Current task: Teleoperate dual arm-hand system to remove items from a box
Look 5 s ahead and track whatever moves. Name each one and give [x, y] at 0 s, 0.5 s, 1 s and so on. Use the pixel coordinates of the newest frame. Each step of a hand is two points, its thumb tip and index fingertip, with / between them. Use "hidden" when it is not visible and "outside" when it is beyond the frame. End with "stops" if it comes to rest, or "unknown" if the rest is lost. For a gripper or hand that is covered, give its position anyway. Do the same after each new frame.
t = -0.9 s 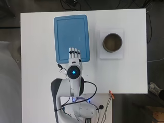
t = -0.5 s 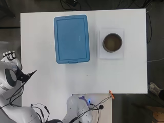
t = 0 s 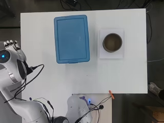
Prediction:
blue plastic lid: [72, 39] [72, 39] [72, 39] [72, 39] [72, 39] [72, 39] [69, 36] [41, 34] hidden hidden hidden
white five-fingered robot hand: [6, 55]/[5, 43] [40, 70]/[46, 54] [62, 75]/[66, 59] [65, 61]/[67, 47] [65, 65]/[65, 52] [67, 64]/[66, 54] [63, 56]/[60, 49] [34, 44]/[29, 39] [21, 43]/[17, 32] [30, 43]/[27, 31] [52, 44]/[50, 34]

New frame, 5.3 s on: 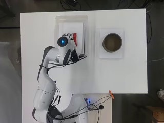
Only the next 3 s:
white five-fingered robot hand: [66, 45]/[63, 35] [67, 42]/[66, 33] [69, 39]/[69, 31] [79, 39]/[80, 32] [100, 42]/[99, 36] [98, 39]/[98, 32] [110, 40]/[112, 34]

